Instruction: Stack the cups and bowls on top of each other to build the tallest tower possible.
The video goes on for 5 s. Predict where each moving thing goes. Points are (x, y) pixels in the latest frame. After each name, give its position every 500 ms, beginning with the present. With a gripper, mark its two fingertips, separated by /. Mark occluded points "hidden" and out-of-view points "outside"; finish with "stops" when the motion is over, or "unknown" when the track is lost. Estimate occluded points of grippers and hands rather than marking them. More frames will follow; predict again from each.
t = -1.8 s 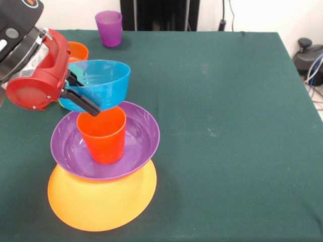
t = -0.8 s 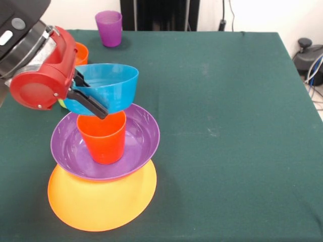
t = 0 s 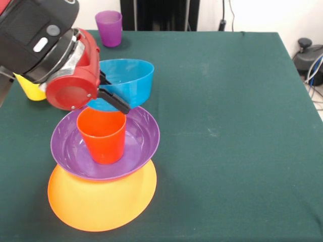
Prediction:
light blue bowl: (117, 85) (122, 72) (108, 80) (99, 88) (117, 97) (136, 106) (140, 107) (129, 102) (116, 101) (112, 101) (115, 100)
gripper: (127, 105)/(127, 105) (129, 93)/(129, 93) (115, 103)/(115, 103) (105, 115)/(105, 115) (130, 124)/(130, 124) (151, 135)/(151, 135) (152, 134)/(152, 134) (134, 128)/(134, 128) (121, 127)/(121, 127) (121, 128)/(121, 128) (124, 126)/(124, 126)

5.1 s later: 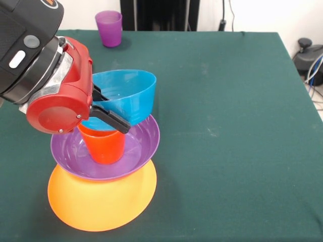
light blue bowl: (115, 99) (113, 97) (111, 96) (111, 97) (109, 98) (104, 99) (97, 100) (109, 157) (131, 240) hidden hidden
gripper: (124, 126)/(124, 126) (123, 122)/(123, 122) (121, 122)/(121, 122) (121, 122)/(121, 122) (119, 123)/(119, 123) (113, 125)/(113, 125) (105, 124)/(105, 124) (104, 134)/(104, 115) (106, 135)/(105, 112) (108, 133)/(106, 110) (108, 129)/(106, 107)

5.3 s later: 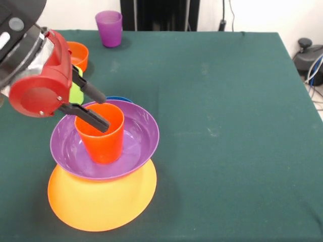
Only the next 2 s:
gripper: (101, 125)/(98, 104) (61, 106)/(61, 89) (46, 130)/(48, 114) (34, 139)/(35, 123) outside

